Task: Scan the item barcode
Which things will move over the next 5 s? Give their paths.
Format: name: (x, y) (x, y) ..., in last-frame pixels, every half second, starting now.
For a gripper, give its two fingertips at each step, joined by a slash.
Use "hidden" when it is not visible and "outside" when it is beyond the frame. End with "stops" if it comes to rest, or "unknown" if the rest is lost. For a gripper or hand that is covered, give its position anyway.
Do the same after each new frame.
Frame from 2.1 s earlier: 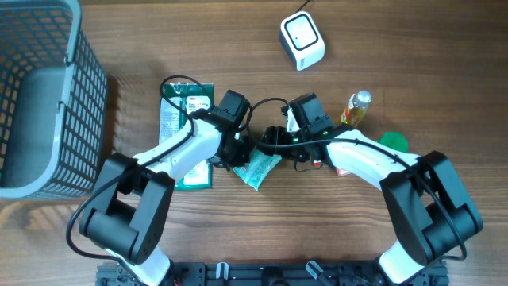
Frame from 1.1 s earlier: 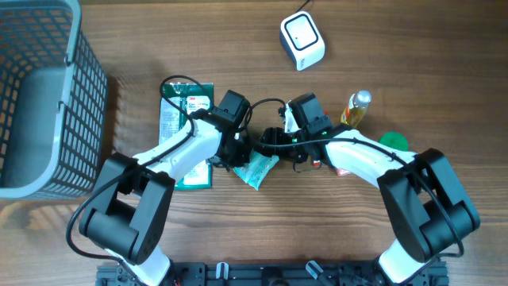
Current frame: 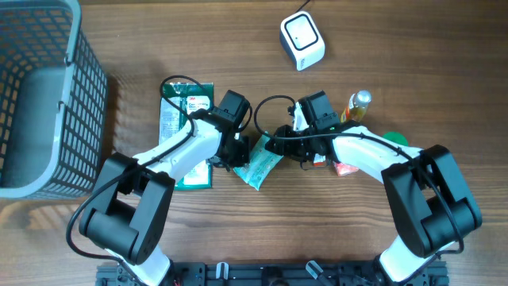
small mint-green wipes packet: (260, 161) (259, 161) (257, 160) (256, 160) (256, 160) (257, 160) (263, 145) (276, 71) hidden (308, 32) (299, 30)
robot's left gripper: (235, 162)/(243, 162) (235, 162)/(243, 162) (235, 162)/(242, 162) (235, 160)/(239, 159) (196, 111)/(201, 109) (158, 123)/(189, 105) stops
robot's right gripper: (266, 148)/(278, 151) (265, 149)/(275, 152) (265, 151)/(271, 153) (266, 152)/(269, 152) (266, 152)/(269, 152) (266, 152)/(269, 152) (272, 148)/(275, 148) (287, 51)/(291, 48) (294, 6)/(297, 3) (294, 10)/(297, 7) (279, 24)/(281, 21)

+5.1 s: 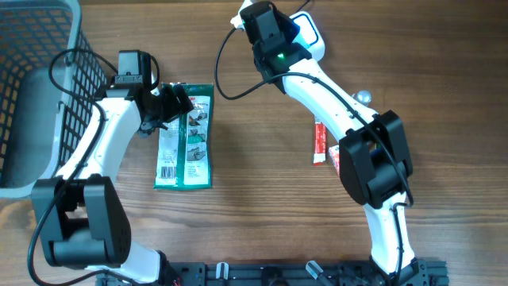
small mint-green wipes packet: (297, 29) (301, 31) (306, 33) (306, 33) hidden (291, 146) (300, 164) (300, 168) (305, 164) (310, 160) (313, 157)
robot's right gripper: (280, 24)/(282, 21) (293, 9)/(295, 5) (295, 24)/(297, 21) (293, 32)/(295, 30) (290, 67)/(293, 65) (289, 148)/(291, 148) (283, 138)/(307, 128) (260, 163)/(274, 160) (257, 175)/(269, 172) (290, 173)/(303, 170) (249, 163)/(265, 162)

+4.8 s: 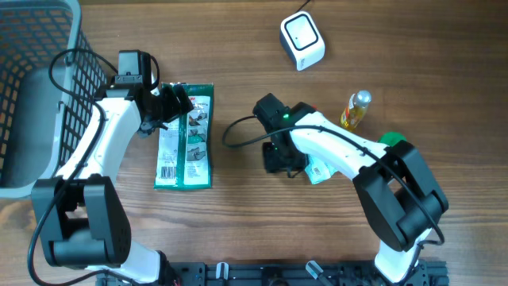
large green 3M package: (185, 136) (185, 136) (185, 136) (187, 136) (196, 138) (214, 142) (231, 147) (237, 153) (240, 157) stops
robot's left gripper: (158, 123)/(189, 105) (158, 123)/(189, 105) (165, 119)/(170, 117) (162, 143)/(164, 141) (178, 144)/(180, 144) (207, 151)/(208, 151) (208, 152)/(209, 152) (216, 164)/(218, 164) (217, 166)/(220, 165) (220, 155)/(225, 153) (218, 154)/(227, 152)
robot's right gripper: (269, 170)/(284, 168) (243, 153)/(260, 151) (245, 153)/(264, 151) (250, 148)/(270, 147) (251, 149)/(271, 148) (246, 150)/(264, 151) (236, 161)/(252, 165) (227, 165)/(243, 170) (237, 168)/(240, 169) stops

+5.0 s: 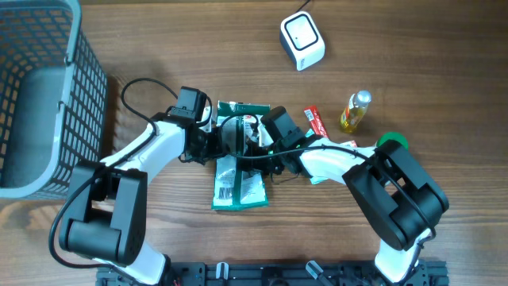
large green 3M package: (241, 156) (241, 156) (241, 156) (241, 156) (243, 150) (250, 98) (253, 33) (297, 21) (293, 13) (287, 18) (282, 23)
robot's left gripper: (218, 154)/(227, 152) (163, 136)/(198, 126) (157, 136)/(193, 126) stops
robot's right gripper: (239, 168)/(239, 168) (239, 168)/(239, 168) (239, 168)/(239, 168) (238, 167)/(239, 167) (244, 175)/(244, 175) (257, 115)/(258, 114) (270, 47)/(270, 47) (284, 1)/(285, 0) outside (283, 14)/(284, 14) (276, 28)/(277, 28)

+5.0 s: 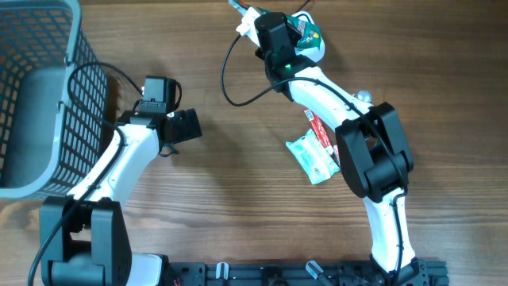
large green 3M package: (282, 23) (279, 23) hidden hidden (271, 138) stops
robot's right gripper: (276, 28)/(277, 28) (270, 30)/(270, 29) (277, 20)/(278, 20) (277, 129)/(277, 129) (271, 133)/(302, 131) (272, 127)/(308, 125) (265, 113)/(301, 111) (266, 113)/(301, 111) (266, 111)/(302, 108) (275, 87)/(316, 83) (316, 92)/(361, 81)

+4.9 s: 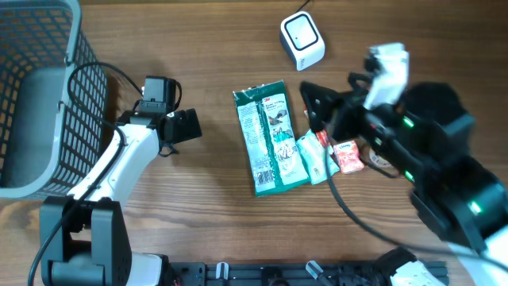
robot's right gripper: (306, 87)/(351, 77) (353, 135)/(396, 121) (410, 151)/(476, 129) (396, 156)/(473, 124) (374, 170)/(441, 147) (357, 158)/(412, 137) (341, 156)/(385, 137) (335, 161)/(376, 143) stops

